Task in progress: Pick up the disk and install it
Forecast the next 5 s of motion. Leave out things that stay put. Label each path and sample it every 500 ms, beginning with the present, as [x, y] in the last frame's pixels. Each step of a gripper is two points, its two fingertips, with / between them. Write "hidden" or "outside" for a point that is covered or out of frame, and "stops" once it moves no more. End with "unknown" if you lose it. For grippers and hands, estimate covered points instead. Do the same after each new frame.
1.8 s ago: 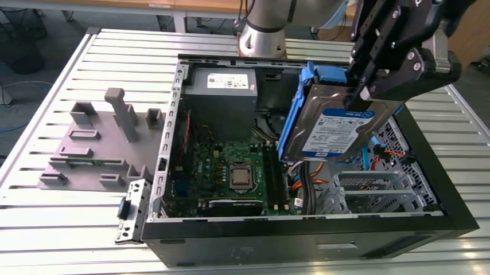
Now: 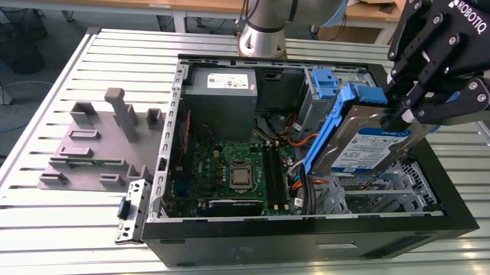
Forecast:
hard disk in blue caddy: [370, 132] [373, 134] [375, 135] [378, 137] [381, 138] [386, 139] [391, 141] [397, 142] [402, 144] [406, 145] [409, 147]
black two-finger gripper: [390, 127]/[385, 113] [394, 128]/[388, 115] [397, 130]/[391, 116] [400, 131]/[394, 117] [403, 133]/[397, 119] [409, 134]/[402, 120] [415, 135]/[408, 121] [421, 136]/[414, 122] [428, 138]/[421, 124] [433, 139]/[426, 126] [436, 141]/[428, 127]

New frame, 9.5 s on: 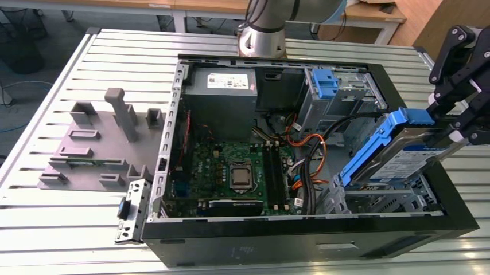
hard disk in blue caddy: [407, 151] [406, 151] [405, 152] [405, 152] [404, 152] [403, 154] [402, 155] [400, 156] [398, 159] [395, 162] [392, 165]
black two-finger gripper: [433, 145]/[426, 132] [433, 145]/[425, 132] [432, 146]/[424, 133] [431, 146]/[423, 133] [430, 146]/[423, 133] [428, 148]/[421, 135] [426, 150]/[419, 137] [425, 152]/[417, 139] [422, 154]/[414, 141] [417, 158]/[410, 146] [414, 161]/[407, 149]

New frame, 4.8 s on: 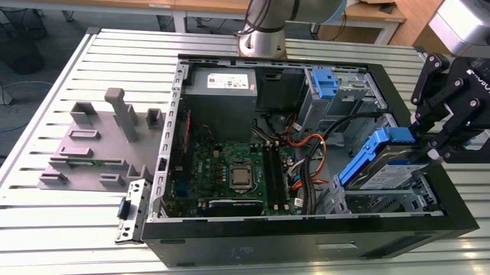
hard disk in blue caddy: [393, 164] [392, 165] [391, 166] [390, 167] [389, 168] [387, 170] [385, 171] [383, 172] [381, 174] [379, 176] [378, 177]
black two-finger gripper: [414, 160]/[407, 148] [413, 161]/[406, 149] [412, 162]/[405, 150] [410, 163]/[403, 152] [409, 164]/[402, 153] [405, 167]/[399, 155] [403, 169]/[397, 157] [401, 170]/[395, 159] [399, 173]/[393, 161] [396, 175]/[390, 163] [395, 176]/[389, 164]

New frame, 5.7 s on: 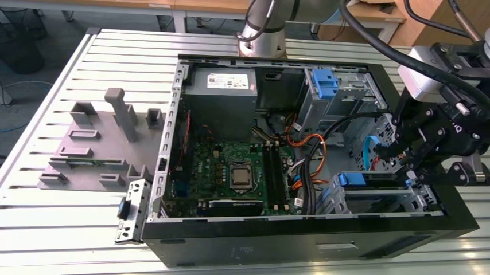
black two-finger gripper: [397, 179]/[382, 154] [394, 180]/[380, 155] [388, 182]/[377, 156] [387, 182]/[375, 156] [386, 182]/[375, 156] [387, 182]/[375, 156] [387, 181]/[376, 155] [389, 179]/[377, 153] [390, 177]/[378, 152] stops

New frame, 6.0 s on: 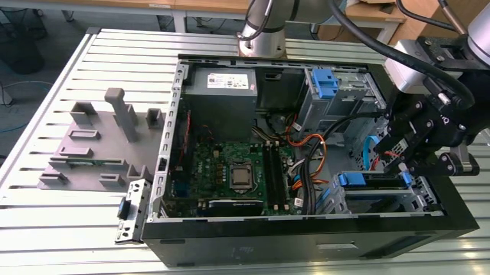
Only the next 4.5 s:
black two-finger gripper: [387, 171]/[376, 149] [384, 166]/[374, 146] [382, 161]/[373, 142] stops

